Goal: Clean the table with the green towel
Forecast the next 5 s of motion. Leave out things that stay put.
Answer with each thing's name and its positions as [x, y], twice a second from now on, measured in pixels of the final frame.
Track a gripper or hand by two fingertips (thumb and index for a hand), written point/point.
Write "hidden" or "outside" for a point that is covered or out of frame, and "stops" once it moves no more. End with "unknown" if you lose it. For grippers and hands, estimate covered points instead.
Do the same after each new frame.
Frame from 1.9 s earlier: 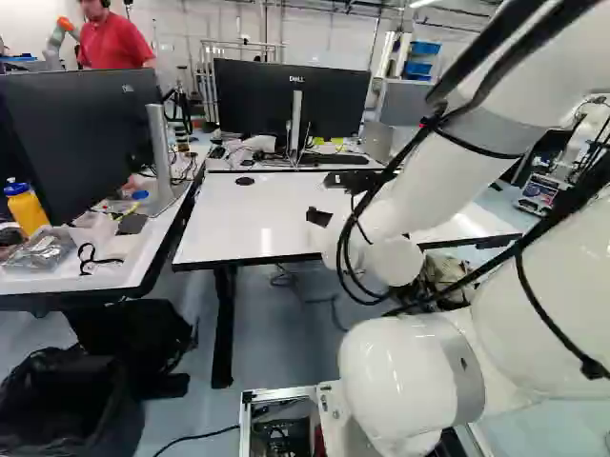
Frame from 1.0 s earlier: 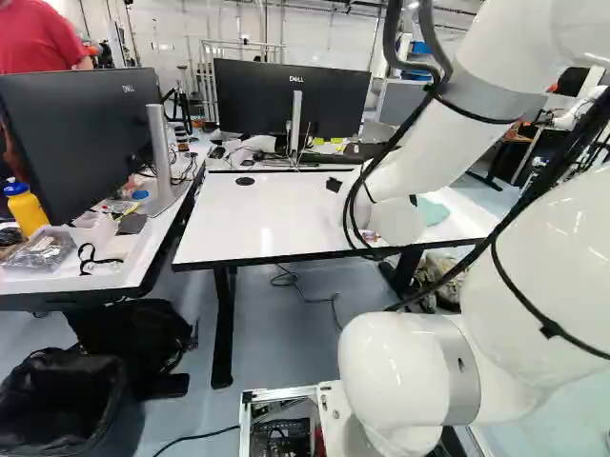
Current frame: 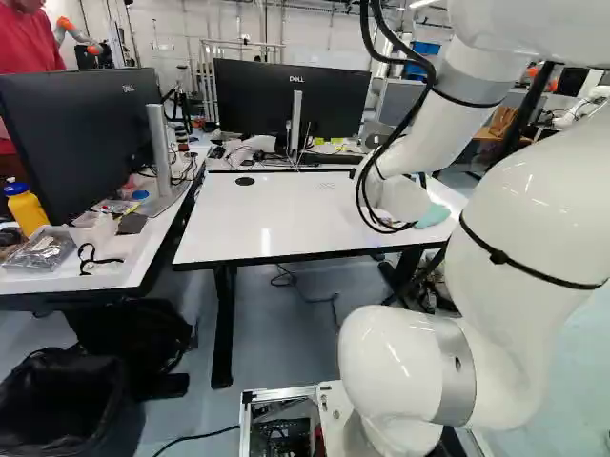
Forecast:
human hand: outside outside outside outside outside [26, 186]/[33, 186] [26, 168]/[34, 171] [26, 154]/[34, 160] outside outside outside
robot's right gripper: [357, 172]/[396, 177] [368, 170]/[406, 175] [379, 167]/[417, 174] [389, 172]/[426, 179] [398, 182]/[434, 190] [398, 192]/[434, 201] [395, 201]/[431, 211] [399, 203]/[426, 210] [410, 206]/[414, 207] [412, 200]/[416, 201] [413, 190]/[417, 191]

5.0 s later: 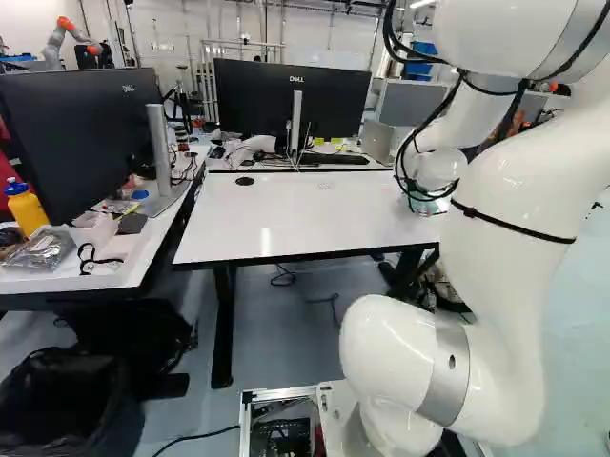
green towel: [419, 200] [410, 187] [404, 185] [399, 183] [394, 183] [391, 192] [391, 196] [391, 197] [392, 197] [398, 195] [406, 192]
human hand: outside outside outside outside outside outside outside outside [11, 170]/[3, 176] outside [28, 178]/[35, 183]
robot's right gripper: [413, 190]/[417, 191] [403, 177]/[407, 178] [397, 172]/[401, 173] [391, 169]/[395, 169] [390, 175]/[394, 176] [388, 185]/[392, 186] [387, 191]/[391, 192] [386, 193]/[390, 194] [386, 194]/[390, 195] [394, 192]/[398, 193] [402, 189]/[406, 190]

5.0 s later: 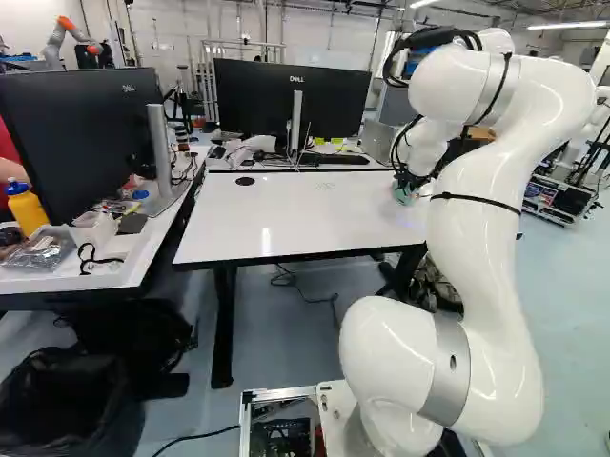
green towel: [406, 192] [402, 189] [395, 190] [386, 193] [390, 195] [394, 197] [401, 195] [404, 192] [399, 188] [389, 187] [381, 186]
human hand: [28, 178]/[35, 183] outside [12, 238]/[9, 252] [23, 234]/[19, 248] outside outside [16, 176]/[24, 179] [16, 175]/[26, 178] [17, 176]/[28, 179] [23, 186]/[34, 192] [28, 193]/[38, 203]
robot's right gripper: [402, 189]/[406, 190] [398, 186]/[402, 187] [389, 186]/[392, 187] [380, 188]/[384, 189] [379, 193]/[383, 193] [389, 195]/[393, 196] [397, 192]/[401, 193] [401, 188]/[405, 189] [393, 183]/[397, 184] [381, 181]/[385, 181] [374, 182]/[377, 183]

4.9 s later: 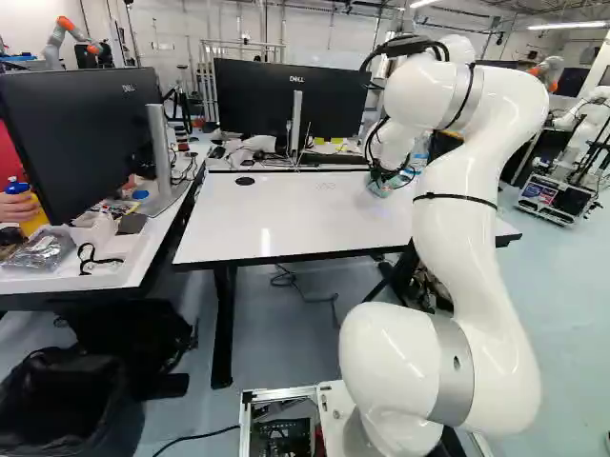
green towel: [380, 186] [382, 188] [383, 191] [385, 194] [390, 197] [394, 201] [399, 205] [395, 198] [390, 188] [384, 175] [380, 170]
yellow bottle with blue cap: [27, 208] hidden hidden hidden hidden hidden hidden hidden hidden hidden [16, 200]
human hand: [28, 193]/[38, 203] outside outside outside outside outside outside outside outside outside [12, 206]/[23, 214]
robot's right gripper: [375, 181]/[378, 182] [373, 186]/[376, 186] [379, 191]/[382, 191] [384, 189]/[388, 190] [388, 188]/[392, 189] [393, 195]/[397, 196] [397, 199]/[401, 200] [396, 196]/[400, 197] [388, 181]/[392, 182] [383, 170]/[387, 171] [379, 166]/[383, 166]

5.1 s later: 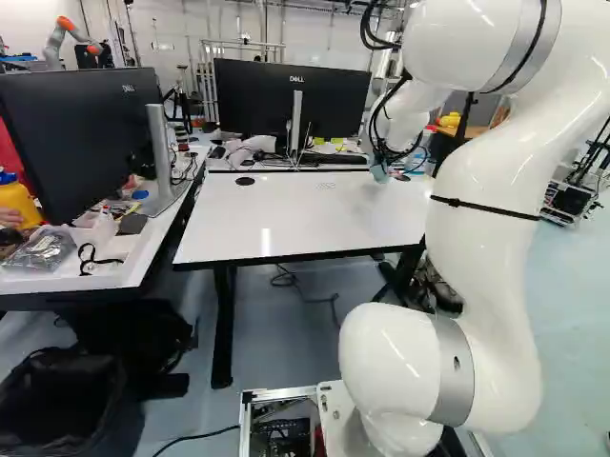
green towel: [379, 169] [379, 174] [378, 179] [377, 185] [376, 187] [376, 188] [380, 188] [390, 186] [394, 183] [389, 185] [387, 189]
yellow bottle with blue cap: [16, 200] [19, 205] [21, 210] stops
human hand: [12, 206]/[23, 214] [15, 195]/[26, 201] [18, 185]/[28, 188] [19, 179]/[30, 181] stops
robot's right gripper: [379, 165]/[382, 165] [378, 165]/[382, 166] [376, 173]/[379, 173] [373, 179]/[377, 180] [372, 184]/[376, 184] [372, 185]/[375, 186] [378, 185]/[381, 186] [387, 184]/[390, 185] [392, 182]/[395, 182] [385, 182]/[388, 182] [382, 186]/[386, 187]

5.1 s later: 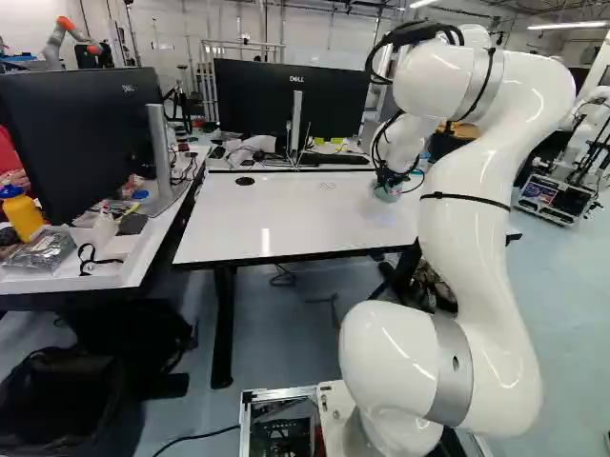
green towel: [387, 190] [385, 194] [391, 195] [395, 192] [395, 189] [389, 188] [388, 193] [387, 196] [388, 196] [394, 198] [401, 204]
robot's right gripper: [382, 187]/[385, 188] [380, 192]/[384, 193] [388, 193]/[391, 194] [394, 189]/[397, 190] [391, 185]/[394, 185] [383, 185]/[387, 186] [382, 190]/[386, 191] [382, 194]/[386, 195] [384, 189]/[387, 189] [392, 189]/[396, 190] [399, 195]/[404, 196]

